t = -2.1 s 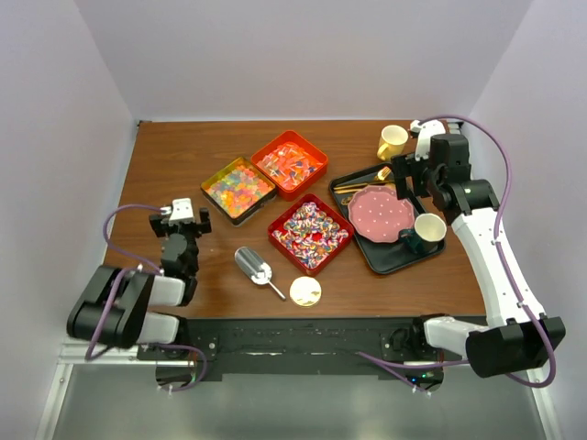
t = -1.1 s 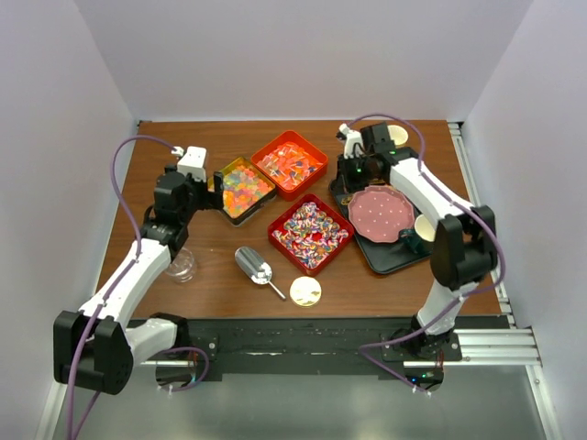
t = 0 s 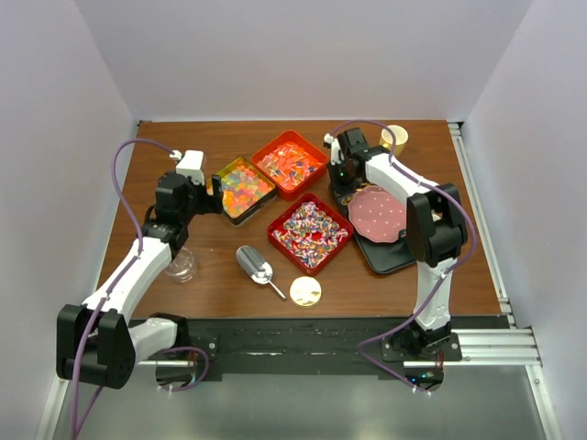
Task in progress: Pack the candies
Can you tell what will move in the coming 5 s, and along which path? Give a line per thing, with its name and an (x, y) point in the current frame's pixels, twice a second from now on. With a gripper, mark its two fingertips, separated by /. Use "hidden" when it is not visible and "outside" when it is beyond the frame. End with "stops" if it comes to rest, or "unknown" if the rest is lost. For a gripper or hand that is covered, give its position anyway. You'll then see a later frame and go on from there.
black serving tray: (387, 218) (387, 218) (408, 214) (419, 214) (426, 214) stops
pink dotted plate: (381, 214) (381, 214) (403, 210) (413, 210) (420, 209) stops
dark green mug: (425, 233) (425, 233) (443, 234) (451, 235) (457, 236) stops
gold cutlery: (365, 186) hidden (402, 179) (410, 180) (416, 181) stops
metal scoop: (260, 269) (260, 269) (260, 269) (260, 269) (260, 269) (260, 269) (260, 270) (262, 269) (270, 234) (275, 214) (275, 214)
robot's left gripper: (192, 190)/(221, 193) (194, 193)/(222, 195) (194, 196)/(222, 199) (195, 197)/(223, 199) (215, 208)/(237, 222) (233, 234)/(245, 247) (243, 247)/(247, 251) (249, 247)/(249, 247) (253, 218)/(253, 218) (254, 202)/(254, 202) (254, 202)/(254, 202)
robot's right gripper: (334, 197)/(334, 197) (340, 214)/(340, 214) (365, 206)/(365, 206) (379, 212)/(379, 212) (347, 205)/(364, 197) (340, 218)/(355, 208) (339, 220)/(354, 211) (340, 223)/(353, 212) (305, 222)/(314, 203) (291, 228)/(296, 207) (291, 227)/(293, 215)

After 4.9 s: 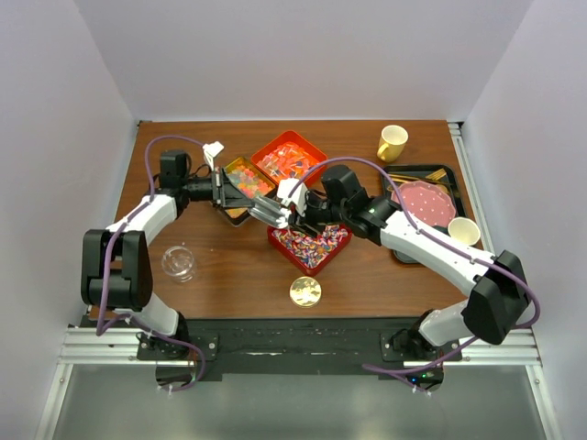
metal scoop: (275, 214) (274, 212) (284, 213) (297, 208) (301, 213) (309, 215) (325, 210) (331, 211) (337, 209) (346, 208) (355, 209)
clear glass jar: (180, 264) (180, 264) (180, 264) (180, 264) (180, 264) (204, 272) (237, 270) (247, 273) stops
robot's left gripper: (254, 203)/(254, 203) (253, 201)/(253, 201) (236, 183)/(241, 182) (156, 210)/(166, 216) (161, 252)/(170, 260) (198, 256)/(201, 260) (239, 255)/(243, 258) (252, 206)/(259, 212) (271, 208)/(278, 212) (283, 215)/(286, 217) (293, 210)/(297, 212)
robot's right gripper: (291, 228)/(293, 215) (291, 225)/(293, 218) (298, 219)/(298, 218) (317, 216)/(318, 214) (320, 220)/(321, 219) (328, 223)/(329, 222) (344, 220)/(344, 219) (352, 220)/(353, 219) (360, 211)/(361, 210) (368, 216)/(368, 214) (374, 207)/(374, 205)

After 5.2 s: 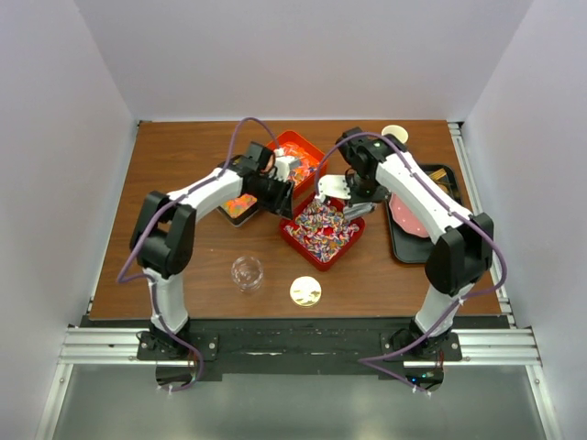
metal scoop: (359, 209) (349, 211) (345, 213) hidden hidden (348, 222) (345, 219) (343, 218) (344, 221) (341, 223) (331, 225)
robot's left gripper: (284, 214)/(292, 217) (254, 221)/(270, 231) (258, 232)/(272, 240) (267, 237)/(278, 246) (276, 237)/(285, 246) (278, 236)/(286, 245) (278, 237)/(286, 245) (279, 237)/(286, 246) (281, 241)/(288, 248) (288, 247)/(290, 249) (289, 246)/(293, 251)
robot's right gripper: (377, 200)/(377, 199) (368, 197)/(367, 195) (364, 200)/(364, 198) (365, 205)/(364, 203) (367, 215)/(366, 213) (361, 217)/(361, 215) (357, 211)/(357, 210) (356, 206)/(356, 205) (366, 207)/(366, 206) (365, 212)/(365, 210) (345, 219)/(344, 217)

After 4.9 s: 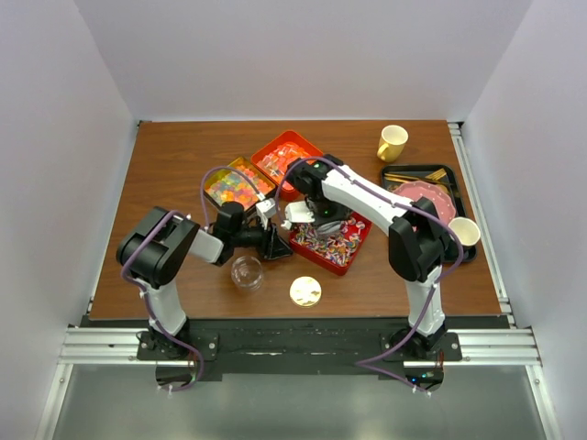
metal scoop: (329, 226) (335, 222) (329, 229) (320, 236) (317, 236) (309, 233) (304, 227) (281, 246) (263, 259) (254, 266) hidden
robot's left gripper: (289, 246)/(293, 251) (289, 246)/(293, 251) (291, 245)/(295, 251) (292, 245)/(296, 250) (284, 236)/(292, 244) (269, 231)/(278, 241) (232, 201)/(245, 207) (184, 194)/(204, 195) (171, 197)/(194, 196) (172, 200)/(195, 199) (178, 203)/(199, 201)
robot's right gripper: (348, 217)/(347, 216) (355, 211)/(355, 210) (346, 218)/(345, 217) (339, 234)/(339, 233) (333, 239)/(333, 238) (331, 239)/(331, 238) (333, 229)/(333, 227) (310, 238)/(310, 237) (296, 242)/(295, 240) (282, 241)/(281, 240) (285, 235)/(284, 234)

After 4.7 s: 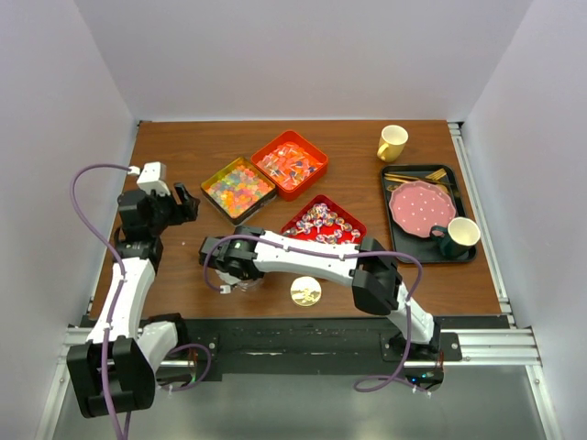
metal scoop: hidden hidden hidden hidden hidden (344, 156) (346, 155) (345, 156) (343, 161) (334, 178) (307, 192)
clear glass jar: (247, 273) (256, 272) hidden hidden (268, 267) stops
gold tin of colourful gummies: (238, 191) (238, 191) (238, 191) (238, 191) (239, 191) (241, 192) (241, 192) (248, 205) (258, 212) stops
robot's left gripper: (176, 202)/(198, 200) (178, 203)/(200, 201) (178, 202)/(200, 200) (183, 197)/(204, 195) (216, 190)/(234, 196) (250, 192)/(261, 201) (259, 198)/(263, 201) (263, 214)/(263, 214) (269, 235)/(269, 235) (252, 190)/(261, 206) (266, 181)/(272, 185)
robot's right gripper: (280, 237)/(279, 236) (288, 235)/(287, 234) (288, 233)/(286, 232) (295, 236)/(294, 235) (323, 191)/(323, 190) (368, 170)/(369, 169) (369, 171)/(370, 169) (366, 171)/(367, 170) (366, 176)/(367, 175) (368, 193)/(368, 191) (327, 196)/(327, 195)

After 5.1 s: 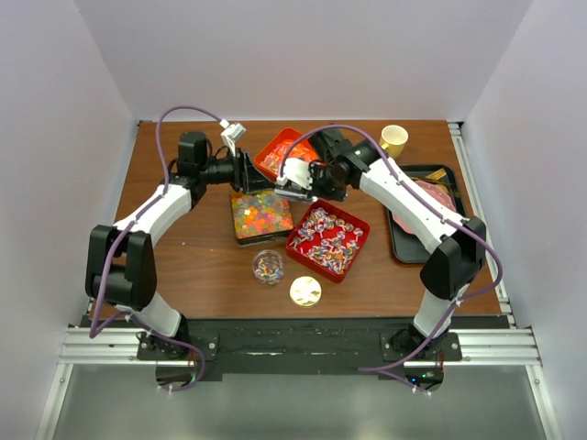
metal scoop: (298, 195) (293, 197) (292, 197) (292, 200) (292, 201) (290, 199) (287, 186) (270, 200) hidden hidden hidden
robot's left gripper: (270, 182)/(275, 185) (279, 186)/(279, 186) (278, 190)/(278, 190) (278, 193)/(278, 193) (278, 195)/(278, 195) (269, 191)/(272, 193) (216, 210)/(226, 204) (218, 246)/(230, 236) (231, 257)/(237, 239) (236, 257)/(239, 243) (236, 257)/(240, 244)
robot's right gripper: (326, 197)/(326, 195) (319, 198)/(319, 197) (325, 198)/(328, 184) (321, 203)/(322, 189) (321, 207)/(321, 199) (317, 203)/(317, 203) (312, 179)/(312, 178) (299, 170)/(299, 170) (286, 175)/(285, 175) (288, 184)/(287, 183) (292, 189)/(291, 188)

